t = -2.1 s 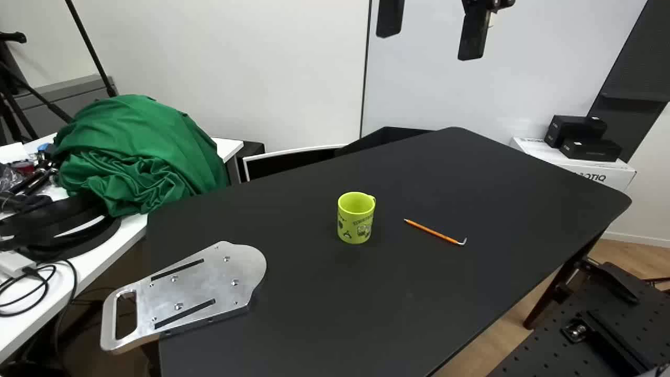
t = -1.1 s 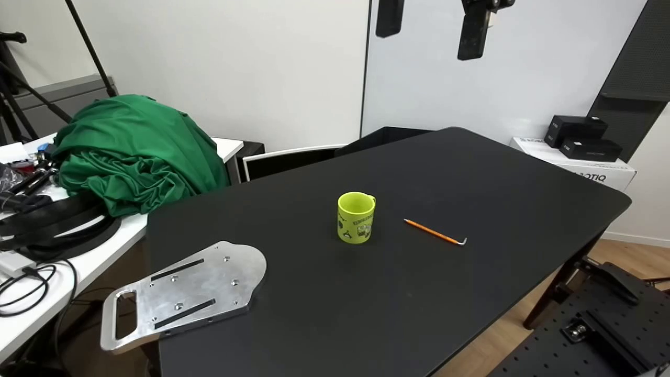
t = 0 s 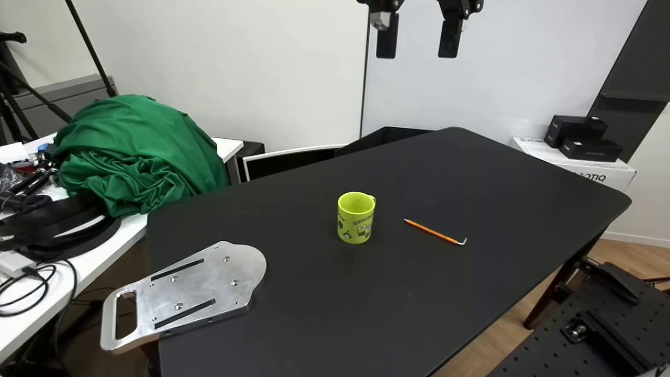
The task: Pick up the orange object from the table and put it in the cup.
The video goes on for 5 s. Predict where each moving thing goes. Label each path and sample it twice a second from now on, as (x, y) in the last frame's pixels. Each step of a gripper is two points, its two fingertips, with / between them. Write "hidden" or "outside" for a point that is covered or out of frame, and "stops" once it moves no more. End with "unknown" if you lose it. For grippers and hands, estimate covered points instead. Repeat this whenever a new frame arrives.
gripper: (445, 58)/(388, 59) (438, 59)/(406, 66) (454, 66)/(435, 74) (457, 75)/(439, 83) (461, 79)/(443, 88) (476, 111)/(457, 122) (468, 144)/(448, 157) (459, 168)/(440, 180) (457, 175)/(439, 188) (457, 209)/(442, 226) (454, 219)/(440, 237)

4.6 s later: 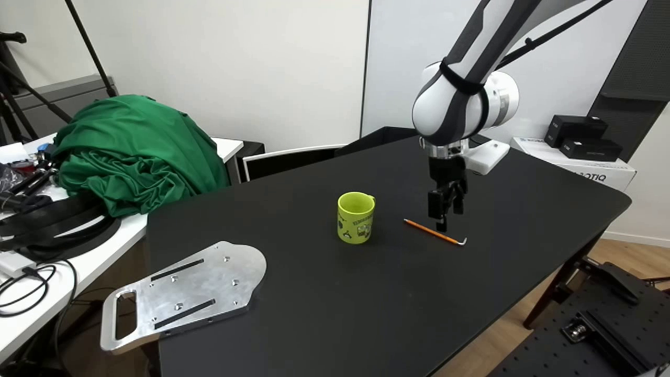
orange hex key: (434, 232) (434, 232) (434, 232) (434, 232) (434, 232) (434, 232) (435, 232) (442, 232) (452, 231) stops
gripper: (457, 214)/(442, 231) (452, 218)/(439, 237) (445, 213)/(431, 232) (443, 213)/(427, 230) (438, 216)/(421, 232) (434, 219)/(419, 235) (428, 224)/(420, 231) (426, 225)/(424, 227) (439, 226)/(437, 227) (443, 228)/(440, 228) (444, 239)/(441, 238)

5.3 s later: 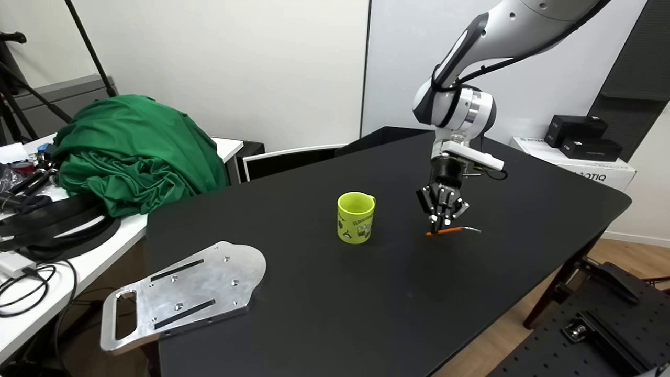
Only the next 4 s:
orange hex key: (450, 230) (437, 199) (415, 183) (385, 172) (367, 171) (362, 179) (359, 189) (359, 201) (360, 213)
gripper: (439, 235)/(436, 234) (429, 211)/(425, 209) (409, 195)/(406, 194) (380, 183)/(376, 181) (363, 179)/(360, 177) (356, 196)/(353, 194) (358, 202)/(352, 200) (368, 201)/(344, 190) (372, 191)/(338, 175)

